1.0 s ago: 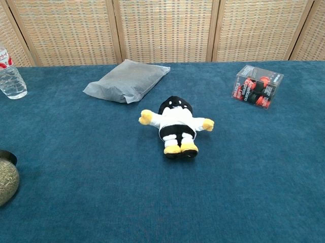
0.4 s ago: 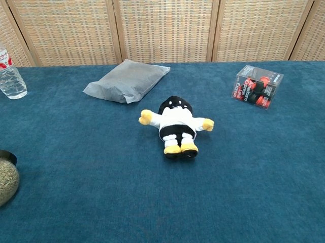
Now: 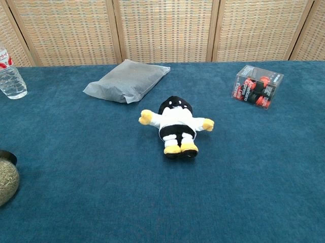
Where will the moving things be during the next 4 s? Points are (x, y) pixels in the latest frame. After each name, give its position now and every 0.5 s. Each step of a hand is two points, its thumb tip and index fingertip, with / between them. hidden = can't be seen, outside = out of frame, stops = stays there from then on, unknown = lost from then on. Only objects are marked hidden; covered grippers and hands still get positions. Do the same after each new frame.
five-fingered robot hand: outside outside (268, 97)/(252, 55) (195, 96)/(186, 68) (166, 109)/(161, 91) (149, 117)/(145, 103) (148, 121)/(144, 108) (150, 127)/(146, 112) (148, 119)/(146, 109)

